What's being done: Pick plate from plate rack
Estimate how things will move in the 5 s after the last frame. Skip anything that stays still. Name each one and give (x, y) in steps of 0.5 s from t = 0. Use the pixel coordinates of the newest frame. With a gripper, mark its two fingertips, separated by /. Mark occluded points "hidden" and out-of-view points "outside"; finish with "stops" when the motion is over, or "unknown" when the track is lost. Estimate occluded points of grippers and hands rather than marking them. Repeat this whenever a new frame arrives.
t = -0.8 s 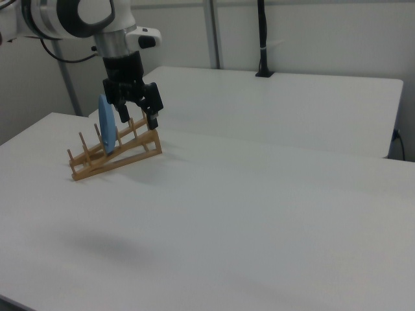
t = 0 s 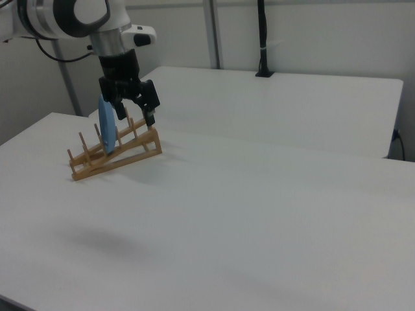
blue plate: (108, 124) (108, 124) (108, 124) (108, 124) (107, 124) (107, 124) (106, 123) (106, 122) (103, 113) (101, 104) (107, 107)
gripper: (149, 124)/(123, 119) (130, 106)/(104, 104) (115, 106)/(94, 108) (112, 109)/(98, 112) (116, 114)/(106, 116) (113, 104)/(103, 107) (107, 115)/(97, 119) (108, 118)/(105, 119) (109, 118)/(108, 118) (107, 103)/(106, 103) (109, 86)/(108, 86)

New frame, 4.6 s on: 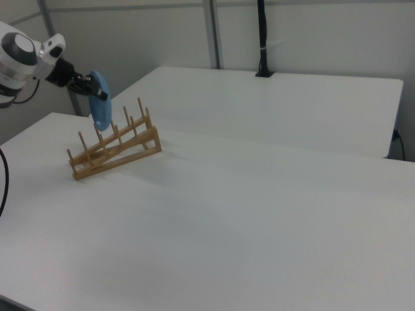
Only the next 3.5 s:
blue plate: (100, 101) (110, 109) (121, 116) (121, 151) (114, 204) (113, 220) (113, 226) (113, 231)
gripper: (105, 97)/(104, 97) (113, 87)/(113, 87) (131, 102)/(130, 102) (150, 141)/(148, 141) (149, 196)/(147, 196) (149, 219)/(148, 219) (160, 206)/(144, 207) (161, 152)/(131, 151)

